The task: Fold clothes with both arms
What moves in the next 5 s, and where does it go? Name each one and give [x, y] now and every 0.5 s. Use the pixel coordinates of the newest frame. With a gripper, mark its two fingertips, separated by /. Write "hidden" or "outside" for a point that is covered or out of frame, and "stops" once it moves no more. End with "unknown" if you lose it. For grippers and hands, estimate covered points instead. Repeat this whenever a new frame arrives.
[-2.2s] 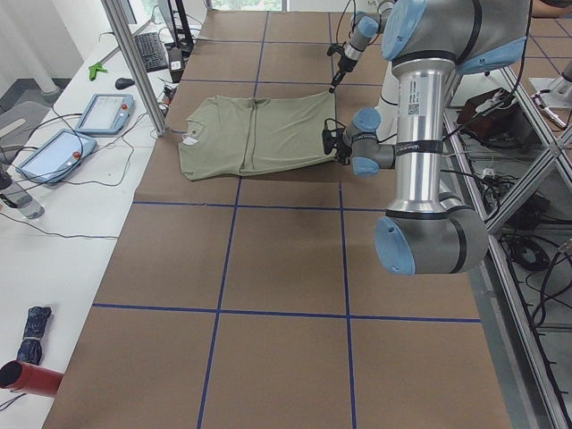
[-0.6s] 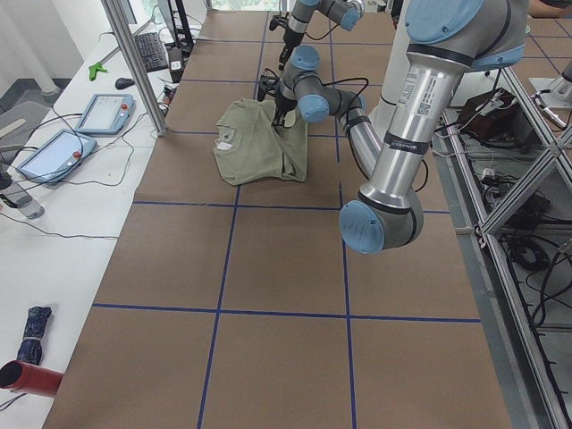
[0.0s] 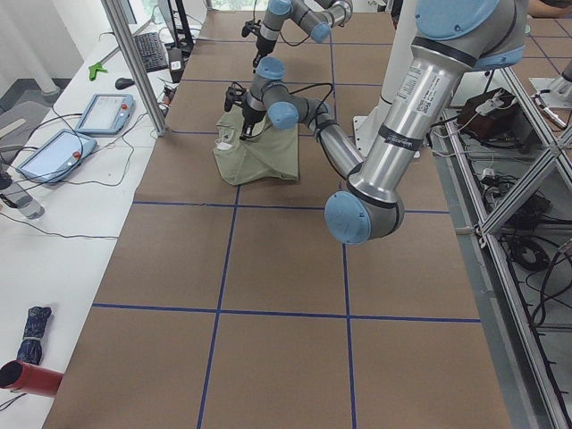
olive green shirt: [257, 143] [257, 143] [257, 142] [256, 142] [256, 142] [256, 142] [256, 142] [256, 142] [256, 141] [255, 144] [248, 151]
robot's left gripper: [238, 145]/[238, 145] [224, 175]/[224, 174] [223, 177]/[223, 175] [229, 170]/[235, 156] [261, 173]/[266, 154] [281, 179]/[283, 163] [288, 179]/[289, 165] [293, 183]/[294, 169] [293, 179]/[294, 173] [292, 179]/[292, 178] [258, 200]/[258, 199]
robot's right gripper: [250, 78]/[250, 77] [234, 89]/[234, 89] [233, 90]/[234, 89] [236, 92]/[239, 84] [240, 88]/[244, 78] stops

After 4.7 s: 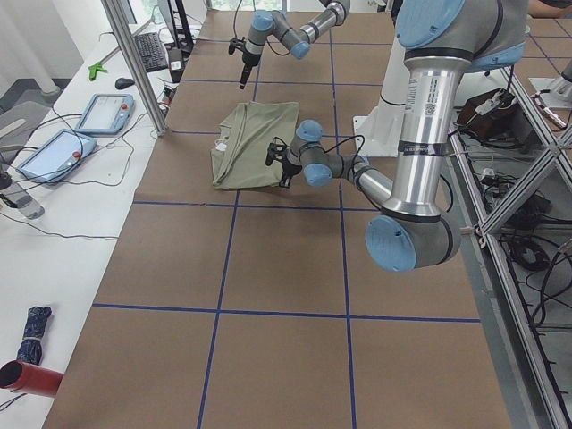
olive green shirt: [255, 147] [244, 155] [233, 163] [227, 168] [226, 169] [225, 170] [224, 171] [224, 171] [224, 171] [232, 165] [252, 152]
robot's left gripper: [283, 185]/[283, 184] [233, 206]/[233, 206] [183, 210]/[184, 209] [177, 202]/[181, 197] [190, 197]/[202, 180] [194, 196]/[205, 179] stops
robot's right gripper: [241, 89]/[245, 79] [242, 90]/[246, 79] [242, 90]/[246, 80] [244, 97]/[249, 88] [241, 119]/[248, 110] [246, 132]/[251, 125] [249, 135]/[252, 129] [251, 136]/[253, 132] [252, 134]/[253, 134] [254, 131]/[254, 131] [278, 112]/[278, 112]

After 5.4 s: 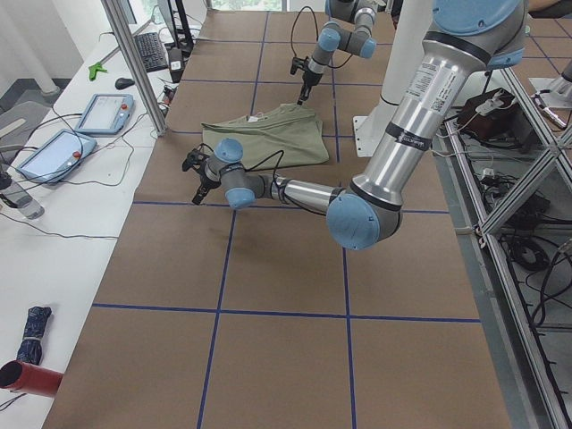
robot's right gripper: [304, 104]/[304, 104] [314, 107]/[314, 107] [311, 110]/[311, 104] [306, 119]/[304, 106] [304, 126]/[302, 114] [303, 128]/[301, 117] [302, 127]/[300, 118] [301, 125]/[299, 116] [301, 117]/[299, 109] [300, 104]/[300, 104] [297, 107]/[296, 100]

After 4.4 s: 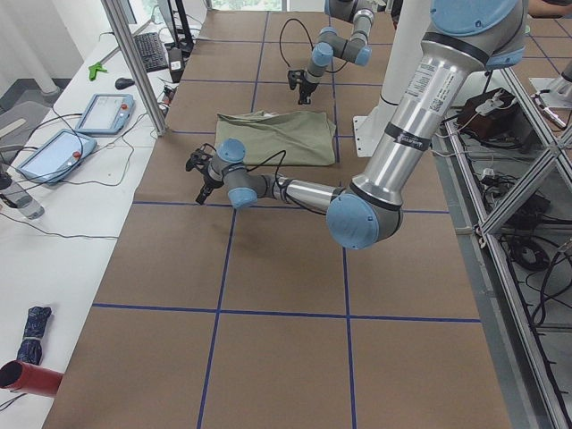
robot's left gripper: [199, 201]/[211, 184] [200, 201]/[212, 184] [201, 202]/[213, 185] [202, 202]/[214, 185] [202, 202]/[214, 185] [202, 202]/[214, 185] [214, 188]/[223, 169] [265, 169]/[268, 147] [307, 158]/[303, 137] [327, 160]/[319, 143] [333, 167]/[324, 150]
robot's right gripper: [299, 105]/[299, 105] [298, 106]/[297, 100] [285, 117]/[284, 109] [279, 122]/[278, 114] [278, 117]/[277, 111] [273, 106]/[272, 101] [280, 99]/[280, 89] [296, 98]/[300, 91] [307, 103]/[313, 99] stops

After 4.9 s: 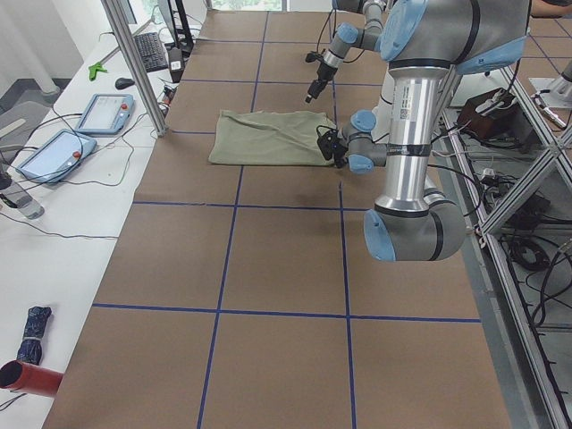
robot's right gripper: [307, 103]/[313, 99] [307, 103]/[313, 99] [308, 104]/[315, 100] [309, 105]/[316, 102] [310, 105]/[316, 102] [310, 105]/[317, 102] [310, 105]/[317, 102] [310, 105]/[317, 102] [312, 107]/[319, 104] [318, 113]/[325, 110] [321, 120]/[328, 116]

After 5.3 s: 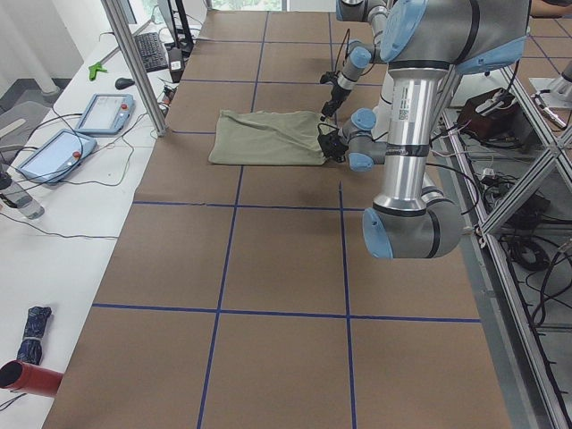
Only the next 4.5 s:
olive green shirt: [271, 139] [271, 139] [271, 138] [280, 135] [288, 131] [295, 129] [296, 130] [293, 133] [289, 137] [286, 139]
robot's left gripper: [327, 156]/[327, 156] [327, 157]/[327, 156] [327, 157]/[327, 156] [327, 156]/[327, 155] [333, 135]/[332, 134] [344, 107]/[343, 106] [331, 112]/[331, 111] [305, 124]/[305, 123] [284, 135]/[284, 135] [273, 148]/[273, 147]
robot's right gripper: [321, 121]/[328, 117] [323, 123]/[330, 118] [324, 122]/[327, 120] [324, 121]/[325, 121] [324, 105]/[325, 105] [337, 75]/[337, 75] [322, 82]/[322, 82] [301, 94]/[302, 94] [287, 102]/[288, 102] [270, 113]/[270, 113]

